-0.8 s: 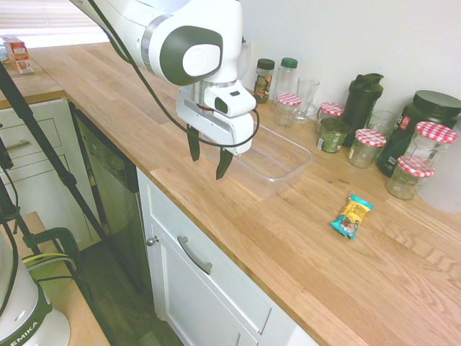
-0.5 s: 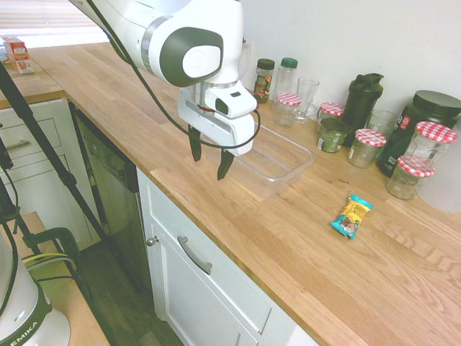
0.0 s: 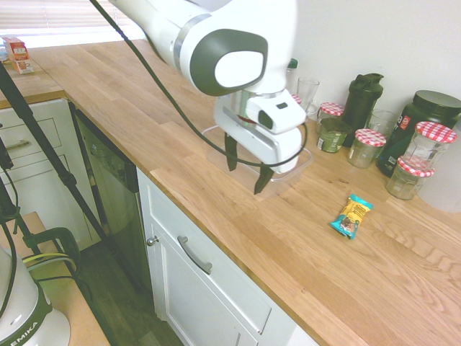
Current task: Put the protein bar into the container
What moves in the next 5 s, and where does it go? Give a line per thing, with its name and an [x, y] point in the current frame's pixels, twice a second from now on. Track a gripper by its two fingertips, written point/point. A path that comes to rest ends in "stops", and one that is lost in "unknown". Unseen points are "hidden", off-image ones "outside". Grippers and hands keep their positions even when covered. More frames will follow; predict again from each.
yellow and teal protein bar: [352, 216] [352, 216] [352, 216] [352, 216] [352, 216] [352, 216] [352, 216] [352, 217] [352, 214] [358, 191] [311, 151]
gripper: [256, 190]/[232, 169] [326, 200]/[297, 176] [366, 202]/[333, 179] [369, 207]/[338, 187] [369, 216]/[339, 197] [369, 222]/[338, 203] [372, 223]/[341, 204] [364, 217]/[346, 207] [361, 215]/[349, 208] [369, 189]/[357, 182] [326, 152]/[314, 146]

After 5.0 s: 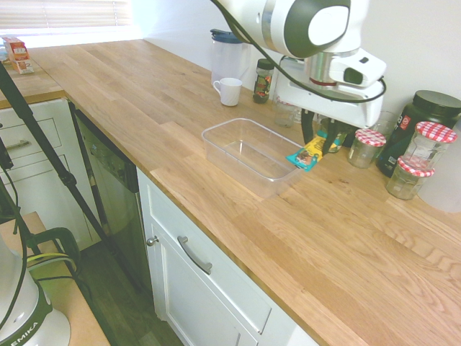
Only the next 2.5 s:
yellow and teal protein bar: [311, 151] [281, 144] [274, 149] [277, 156] [282, 161] [281, 178]
gripper: [326, 152]/[314, 146] [292, 142]/[281, 138] [284, 147]/[274, 143] [287, 156]/[278, 152] [292, 161]/[283, 157] [300, 164]/[279, 155]

